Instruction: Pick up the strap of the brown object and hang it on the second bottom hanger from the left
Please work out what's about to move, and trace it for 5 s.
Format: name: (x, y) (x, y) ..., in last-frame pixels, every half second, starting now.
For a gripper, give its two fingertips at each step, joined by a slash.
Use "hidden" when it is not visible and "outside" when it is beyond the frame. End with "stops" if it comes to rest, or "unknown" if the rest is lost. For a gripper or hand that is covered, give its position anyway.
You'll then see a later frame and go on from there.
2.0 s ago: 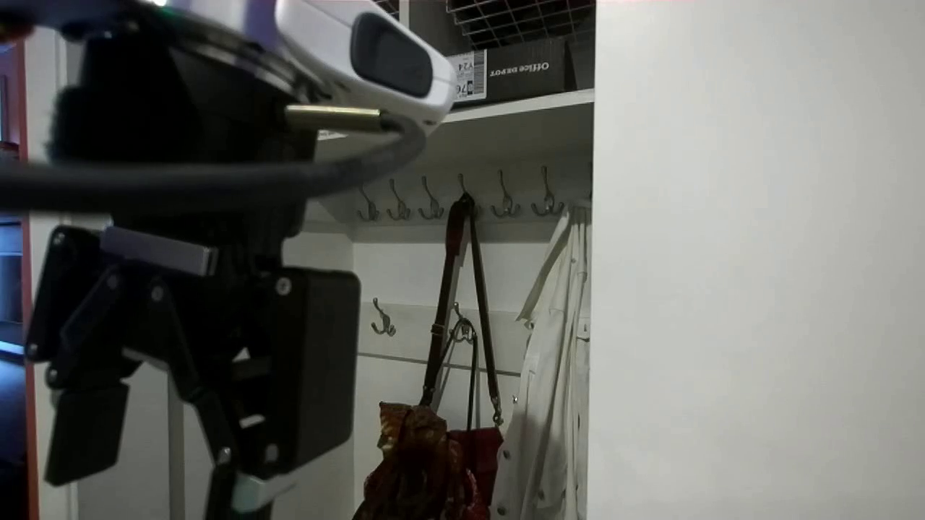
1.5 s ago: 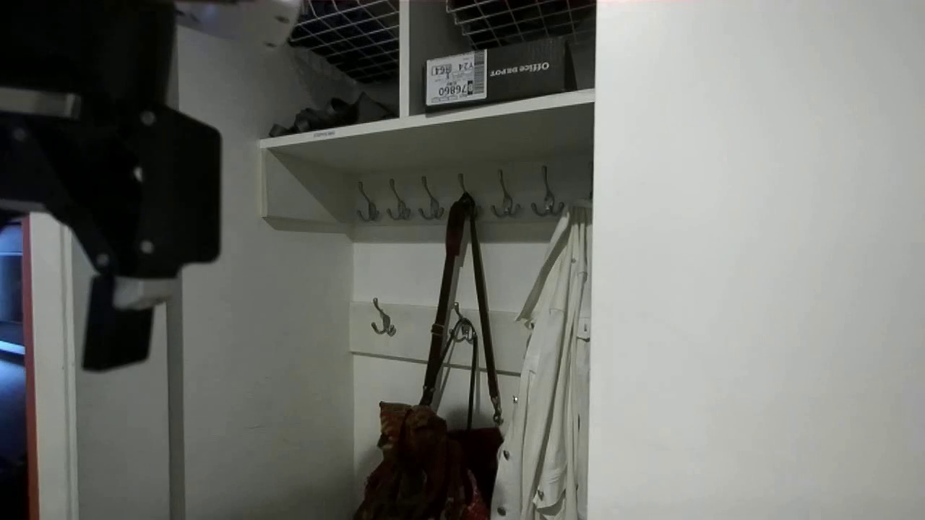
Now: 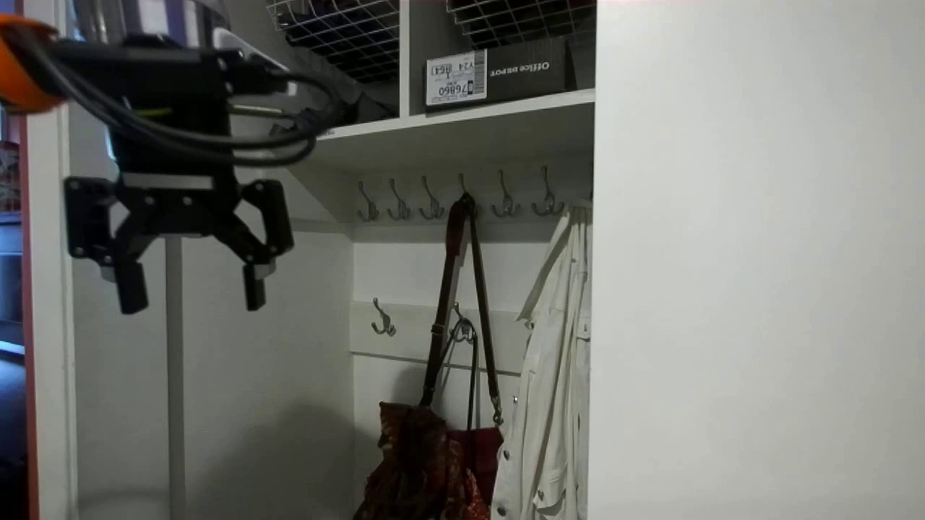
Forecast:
gripper: (258, 306)/(148, 309) (314, 331)/(238, 335) (341, 342)/(277, 348) (336, 348)/(272, 353) (335, 387)/(278, 395) (394, 434)/(345, 450) (389, 430)/(341, 445) (385, 444)/(336, 455) (393, 464)/(348, 478) (392, 476)/(349, 492) (396, 477)/(354, 496)

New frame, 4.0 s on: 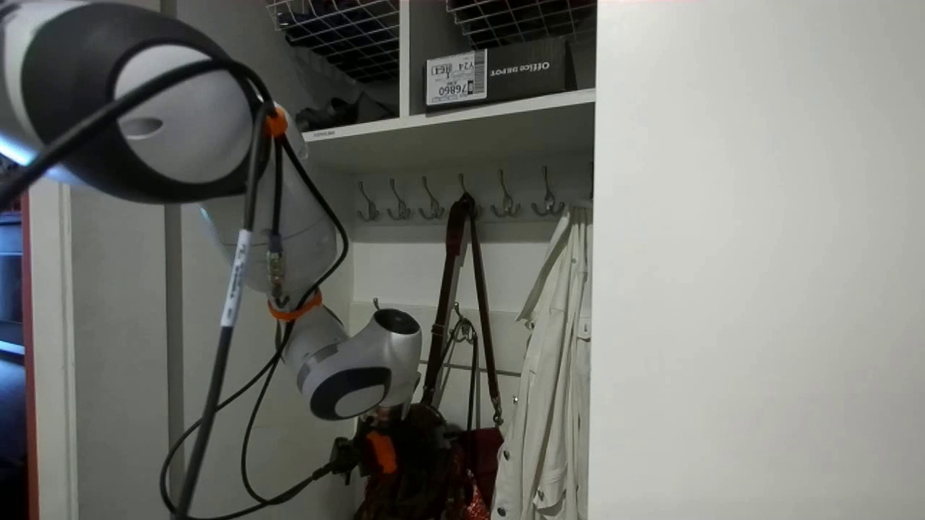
gripper: (393, 464)/(348, 478) (392, 476)/(349, 492) (396, 477)/(354, 496) (404, 483)/(365, 506) (400, 494)/(382, 506) (394, 498)/(393, 499) (406, 446)/(405, 446) (432, 398)/(431, 399) (435, 395)/(434, 395) (453, 354)/(452, 354) (463, 325)/(462, 326)

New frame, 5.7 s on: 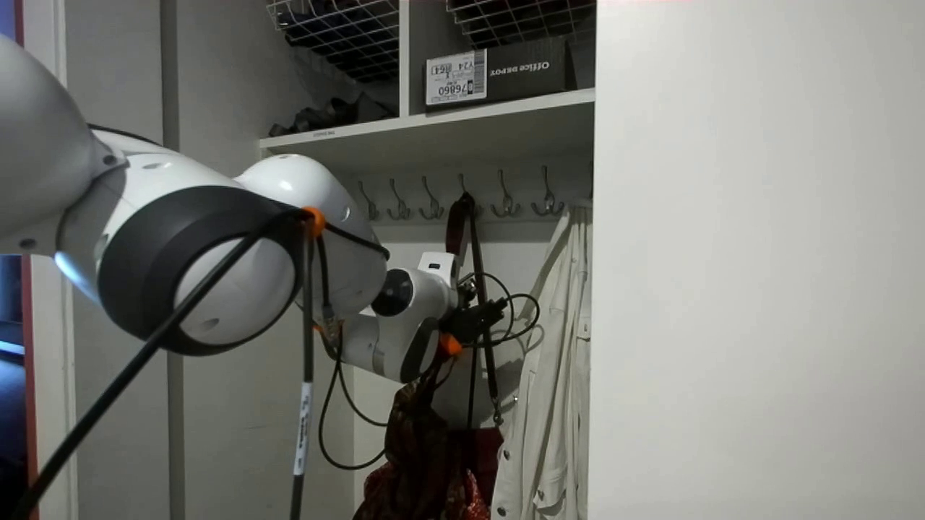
gripper: (465, 304)/(464, 305) (462, 296)/(461, 296) (470, 295)/(469, 296) (459, 294)/(458, 295) (459, 296)/(458, 297) (458, 298)/(457, 298) (465, 295)/(464, 296) (477, 298)/(472, 304) (492, 293)/(475, 314) (495, 293)/(469, 320) (499, 307)/(468, 328)

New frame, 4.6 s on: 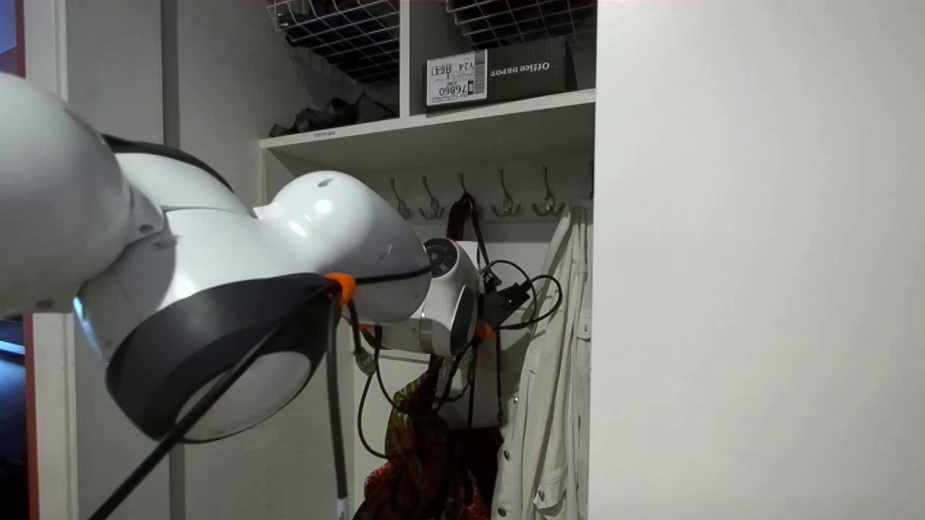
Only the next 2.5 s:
gripper: (491, 295)/(464, 320) (502, 309)/(469, 329) (492, 316)/(454, 328) (471, 320)/(429, 324) (440, 317)/(395, 316) (418, 316)/(372, 313)

